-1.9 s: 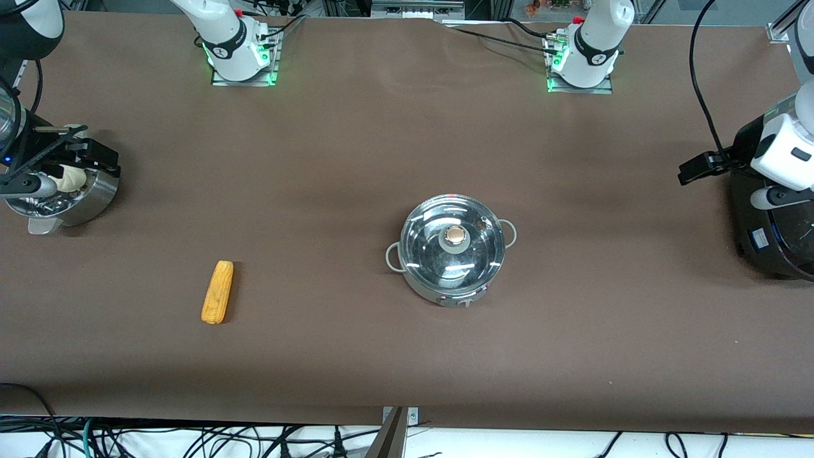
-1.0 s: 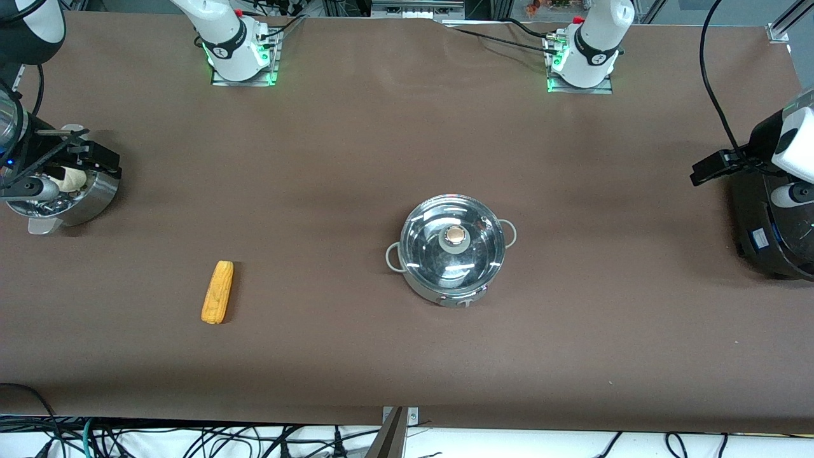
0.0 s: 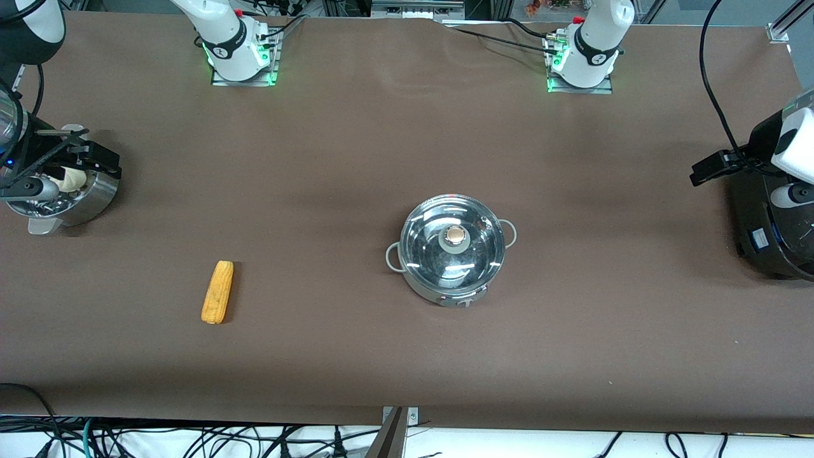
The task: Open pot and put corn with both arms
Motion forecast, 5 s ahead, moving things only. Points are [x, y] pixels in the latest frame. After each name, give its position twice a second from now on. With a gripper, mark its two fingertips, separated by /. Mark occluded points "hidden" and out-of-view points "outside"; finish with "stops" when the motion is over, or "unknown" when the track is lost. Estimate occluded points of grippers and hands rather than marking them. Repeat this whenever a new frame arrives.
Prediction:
yellow corn cob: [218, 291] [218, 291] [218, 291] [218, 291] [218, 291] [218, 291] [218, 291] [218, 291] [219, 291] [218, 289] [206, 279]
robot's left gripper: [694, 180]/[743, 169] [689, 180]/[738, 169] [687, 180]/[736, 169] [682, 181]/[730, 171] [686, 182]/[734, 172] [641, 184]/[689, 179] [547, 203]/[590, 197] [460, 222]/[499, 213] [441, 231]/[479, 222] [436, 236]/[472, 228] [436, 240]/[471, 232]
robot's right gripper: [65, 175]/[117, 174] [65, 175]/[117, 174] [66, 177]/[118, 176] [104, 220]/[150, 218] [166, 262]/[203, 259] [182, 278]/[217, 275] [189, 293]/[224, 291] [195, 302]/[230, 299] [208, 302]/[232, 300] [212, 300]/[227, 299] [200, 291]/[213, 291]

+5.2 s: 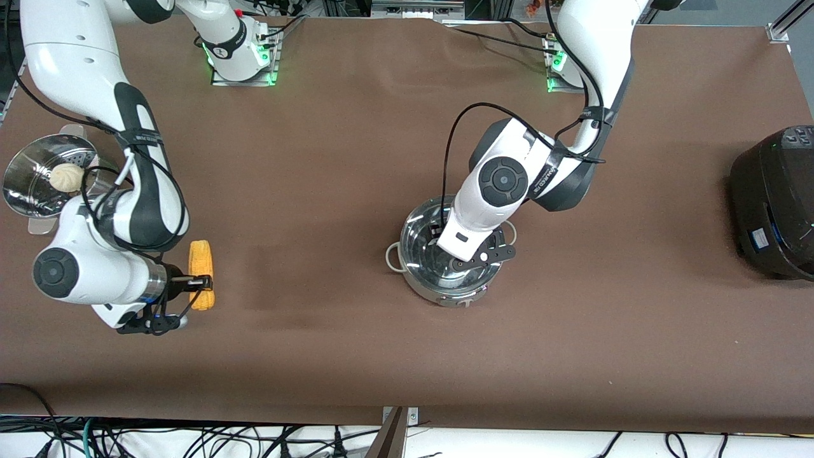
yellow corn cob: [201, 275] [177, 253] [228, 240] [297, 235] [379, 238] [441, 239] [452, 241] [451, 250] [451, 257] stops
glass pot lid with knob: [453, 242] [453, 242] [455, 238] [492, 240] [555, 246] [604, 252] [617, 255] stops
robot's left gripper: [436, 240]/[470, 232] [442, 240]/[462, 235] [444, 238]/[464, 233] [479, 241]/[501, 236] [553, 252]/[575, 252] [596, 247]/[616, 249] [617, 249]/[635, 252] [617, 253]/[634, 255] [615, 252]/[645, 256] [625, 253]/[660, 255] [665, 212]/[705, 215]
robot's right gripper: [195, 286]/[208, 285] [172, 267]/[186, 265] [208, 254]/[223, 253] [279, 248]/[293, 248] [386, 245]/[400, 245] [437, 253]/[450, 253] [447, 252]/[457, 252] [434, 253]/[464, 252] [393, 253]/[433, 251] [288, 259]/[333, 255] [233, 242]/[281, 241]

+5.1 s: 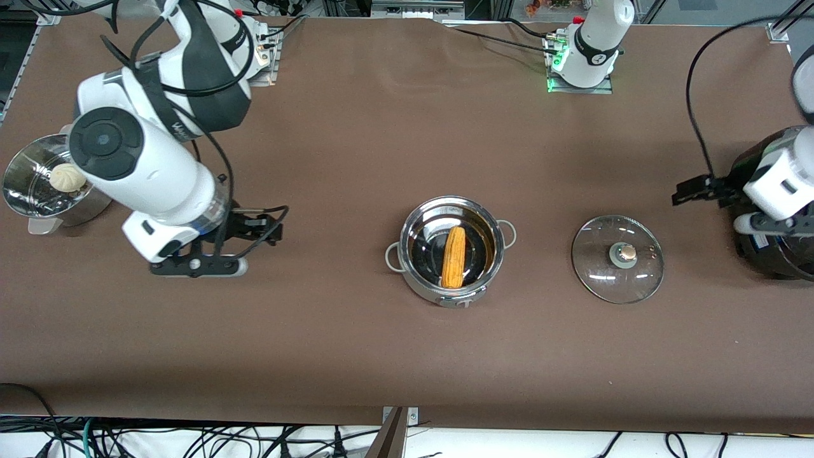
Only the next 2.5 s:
robot's left gripper: [674, 201]/[717, 203] [707, 171]/[758, 173] [713, 174]/[764, 173] [722, 175]/[774, 172] [722, 176]/[774, 173] unknown
robot's right gripper: [222, 241]/[269, 241] [118, 242]/[170, 246] [82, 198]/[134, 203] [74, 179]/[122, 187] [66, 165]/[116, 172] unknown

